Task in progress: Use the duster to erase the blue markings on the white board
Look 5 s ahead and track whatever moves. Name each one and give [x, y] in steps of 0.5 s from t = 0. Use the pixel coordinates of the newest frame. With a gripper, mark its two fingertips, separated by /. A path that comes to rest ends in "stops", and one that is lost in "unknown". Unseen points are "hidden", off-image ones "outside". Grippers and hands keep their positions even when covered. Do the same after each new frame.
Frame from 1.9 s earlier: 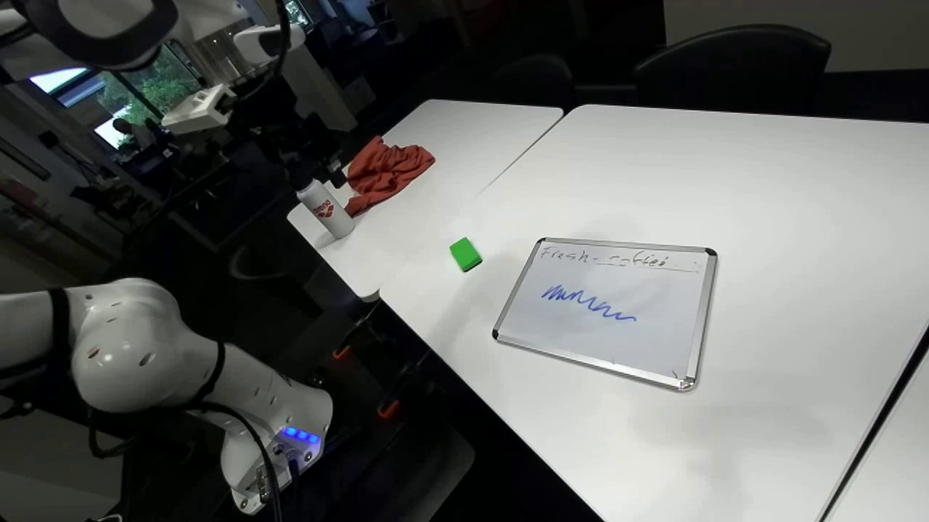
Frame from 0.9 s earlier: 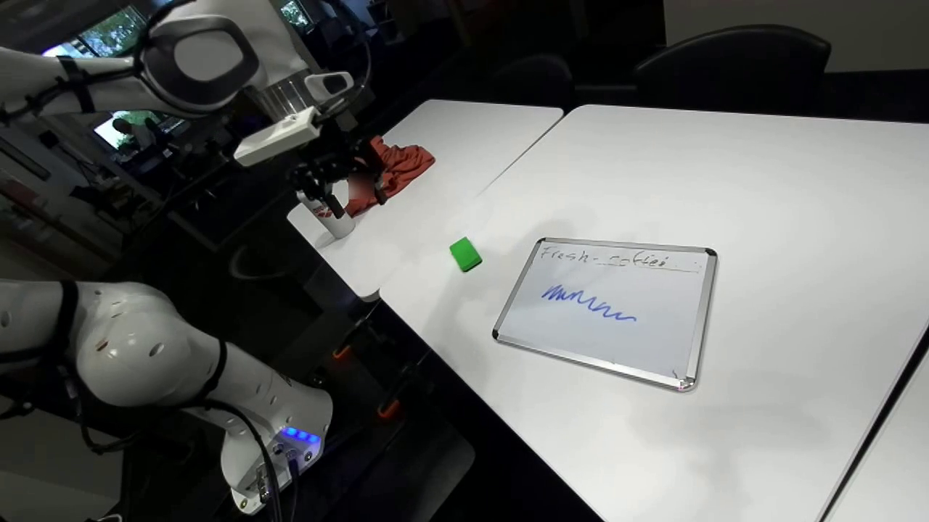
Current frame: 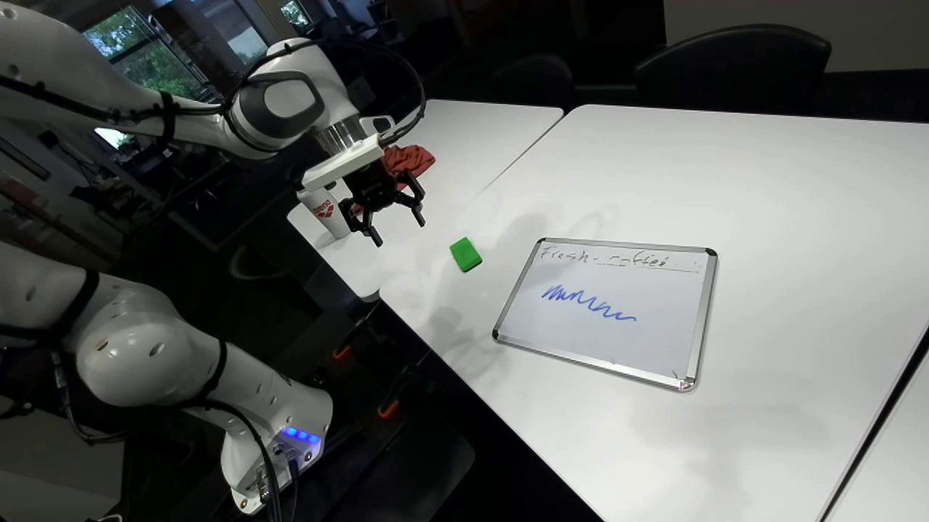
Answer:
green duster: [466, 255] [466, 255] [466, 255] [466, 255] [466, 255] [466, 255] [466, 255] [466, 255] [465, 255] [468, 252] [499, 236]
gripper: [423, 224]/[383, 243] [444, 208]/[410, 232] [455, 233]/[423, 253] [470, 246]/[440, 266] [470, 245]/[441, 264] [471, 243]/[442, 262] [476, 243]/[447, 261] [478, 243]/[450, 261] [475, 246]/[452, 262] [475, 247]/[458, 259] [507, 226]/[488, 237]

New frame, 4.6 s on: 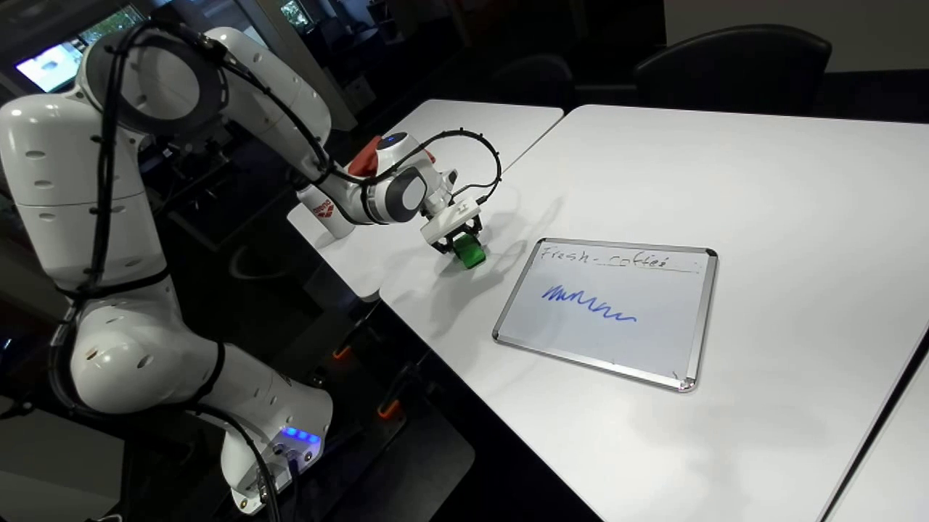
green duster: [469, 251] [505, 234] [523, 242] [539, 255] [547, 284] [548, 296] [568, 297] [594, 307] [620, 318] [618, 310] [597, 300]
gripper: [478, 244]/[461, 255] [517, 224]/[497, 235] [552, 235]/[529, 241] [556, 245]/[533, 249] [563, 279]/[539, 279] [564, 289]/[541, 287] [587, 292]/[564, 287] [626, 316]/[602, 307] [652, 324]/[625, 313] [638, 309]/[612, 301] [615, 298]/[589, 294]

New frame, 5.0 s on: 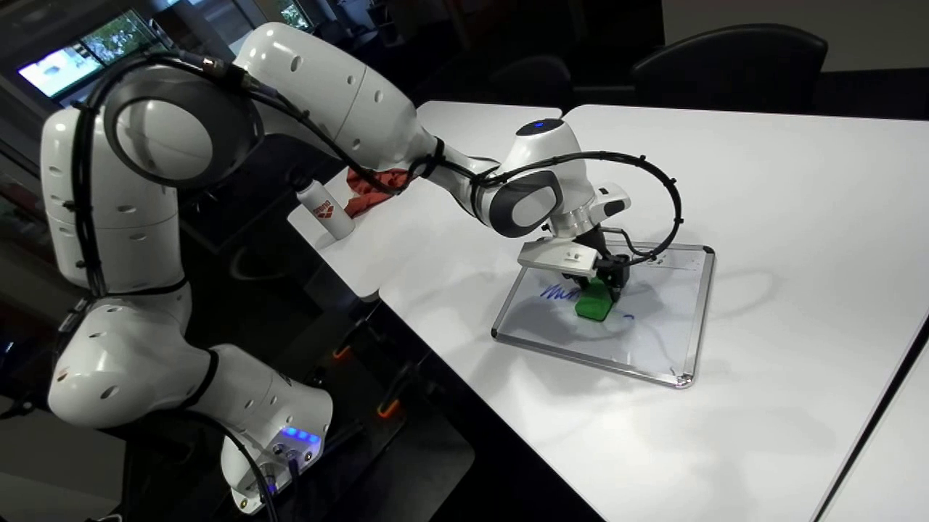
green duster: [597, 300] [558, 295] [558, 301] [561, 308] [587, 324] [626, 334] [602, 315] [530, 281] [467, 245] [446, 225] [457, 233]
gripper: [615, 298]/[589, 294] [576, 292]/[551, 290] [550, 288]/[527, 288] [561, 295]/[537, 292] [608, 325]/[583, 317] [656, 336]/[628, 323] [637, 317]/[608, 308] [550, 279]/[523, 281] [476, 239]/[456, 249] [450, 214]/[436, 227] [464, 219]/[448, 234]

